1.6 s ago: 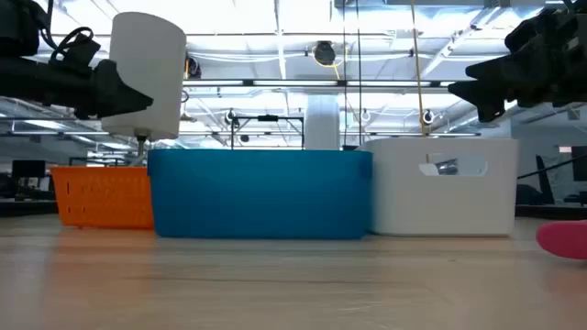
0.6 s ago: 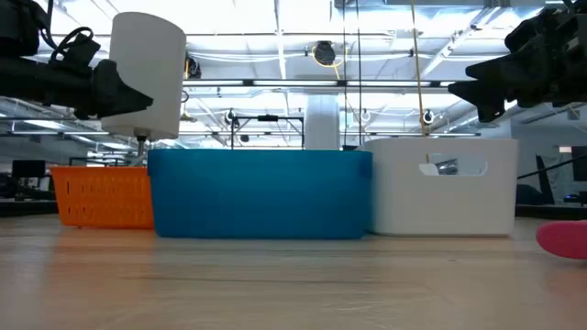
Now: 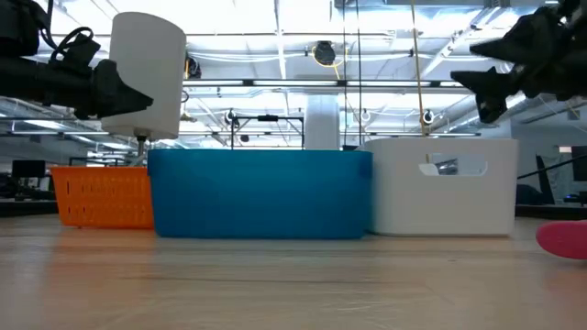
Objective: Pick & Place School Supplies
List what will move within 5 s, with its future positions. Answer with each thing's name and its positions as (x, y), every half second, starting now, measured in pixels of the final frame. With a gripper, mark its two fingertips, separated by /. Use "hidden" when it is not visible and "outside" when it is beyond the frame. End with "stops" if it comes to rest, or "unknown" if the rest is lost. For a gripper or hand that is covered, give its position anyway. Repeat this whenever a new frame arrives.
robot's right gripper: (468, 76)/(452, 99) (458, 69)/(445, 90) (448, 84)/(441, 101) (424, 121)/(443, 129) (446, 184)/(476, 184) (445, 206)/(476, 204) (441, 214)/(470, 212) (444, 213)/(464, 211) (445, 212)/(462, 210) (433, 191)/(449, 191) (392, 147)/(405, 152)

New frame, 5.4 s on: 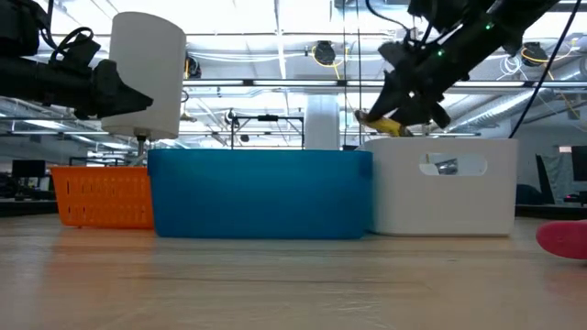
yellow stationery packet: (383, 126) (391, 126) (398, 155) hidden hidden hidden hidden hidden hidden hidden hidden
robot's right gripper: (368, 119)/(378, 128) (374, 123)/(382, 136) (380, 152)/(387, 162) (381, 153)/(387, 163) (379, 150)/(389, 165) (371, 132)/(380, 149) (370, 110)/(381, 115) (429, 166)/(444, 160) (446, 191)/(457, 187) (445, 207)/(458, 203) (458, 213)/(471, 211)

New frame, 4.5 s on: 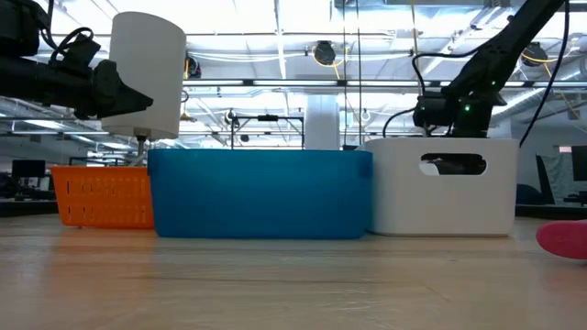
robot's right gripper: (445, 207)/(458, 203) (458, 213)/(471, 211) (454, 213)/(468, 212) (455, 213)/(467, 212) (453, 213)/(468, 211) (425, 206)/(446, 205) (436, 219)/(454, 217) (441, 220)/(454, 219) (436, 205)/(448, 204) (408, 165)/(419, 169) (379, 142)/(387, 149)

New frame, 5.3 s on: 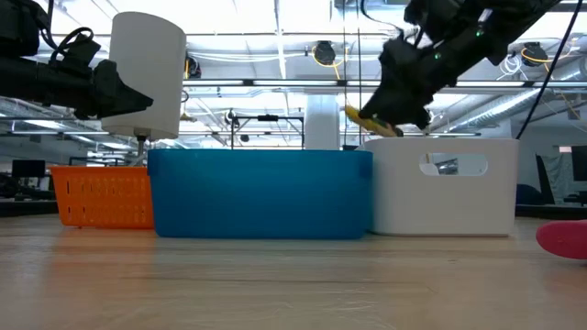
yellow crayon box: (373, 124) (380, 107) (391, 129) (402, 151) hidden hidden hidden hidden hidden hidden hidden
robot's right gripper: (361, 114)/(366, 125) (369, 98)/(370, 116) (387, 140)/(389, 155) (390, 148)/(393, 161) (388, 146)/(393, 164) (359, 86)/(361, 112) (380, 146)/(396, 152) (389, 195)/(408, 200) (408, 201)/(427, 205) (455, 187)/(476, 189) (448, 183)/(453, 178)

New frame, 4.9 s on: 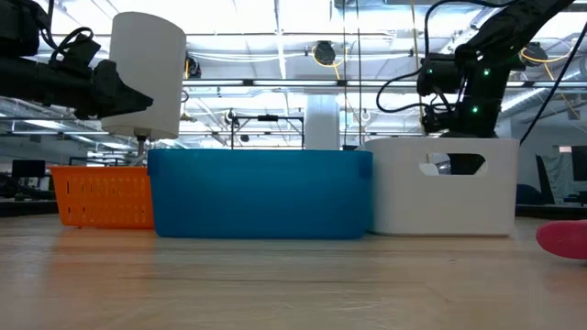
yellow and green crayon box: hidden hidden hidden hidden hidden hidden hidden hidden (391, 139) (387, 124) (389, 118)
robot's right gripper: (453, 185)/(461, 180) (469, 209)/(468, 202) (475, 223)/(477, 216) (467, 220)/(471, 215) (463, 218)/(467, 215) (456, 215)/(464, 214) (419, 193)/(427, 195) (391, 155)/(398, 161) (385, 136)/(388, 144) (383, 125)/(385, 134) (386, 120)/(386, 130)

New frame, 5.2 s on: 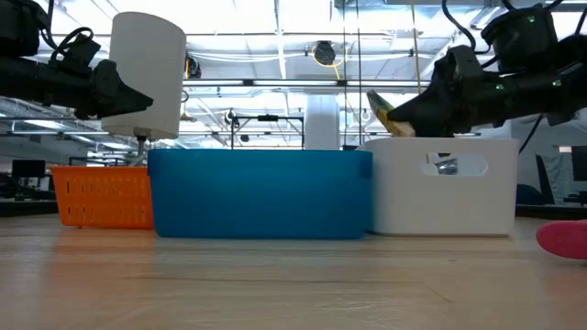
yellow and green crayon box: (391, 116) (399, 108) (416, 96) (405, 105) (403, 128) (402, 139) hidden hidden hidden hidden hidden
robot's right gripper: (388, 117)/(387, 128) (397, 109)/(394, 121) (416, 97)/(409, 112) (404, 106)/(400, 121) (403, 134)/(403, 142) (405, 142)/(406, 150) (404, 138)/(407, 153) (370, 80)/(368, 97) (365, 133)/(377, 138) (367, 169)/(384, 168) (374, 208)/(391, 206)

